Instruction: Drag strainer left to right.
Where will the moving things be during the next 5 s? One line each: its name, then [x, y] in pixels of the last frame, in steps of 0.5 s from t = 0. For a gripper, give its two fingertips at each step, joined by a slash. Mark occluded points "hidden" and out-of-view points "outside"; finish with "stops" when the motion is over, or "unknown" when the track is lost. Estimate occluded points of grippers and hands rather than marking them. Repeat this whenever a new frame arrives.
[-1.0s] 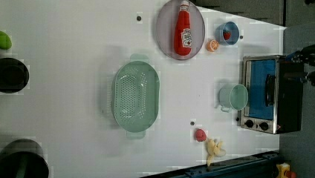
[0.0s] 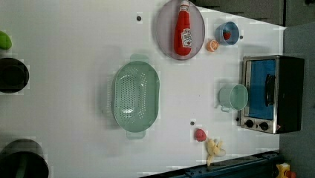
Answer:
green strainer: [135, 96] [135, 96] [135, 96] [135, 96] [135, 96] [135, 96] [140, 95] [152, 98] [167, 96] [189, 93] [206, 96]
black robot gripper: outside [184, 101]/[202, 122] [144, 102]/[155, 129] [133, 97]/[140, 121] [128, 91]/[132, 114] [134, 82]/[137, 105] [144, 82]/[146, 104] [156, 85]/[158, 107] [174, 82]/[175, 103] [194, 81]/[193, 102] [207, 86]/[207, 105]

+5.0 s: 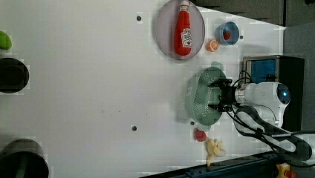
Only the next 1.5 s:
black robot gripper: [208, 86]/[208, 105] [215, 85]/[215, 104] [227, 86]/[232, 106] [233, 86]/[241, 107]

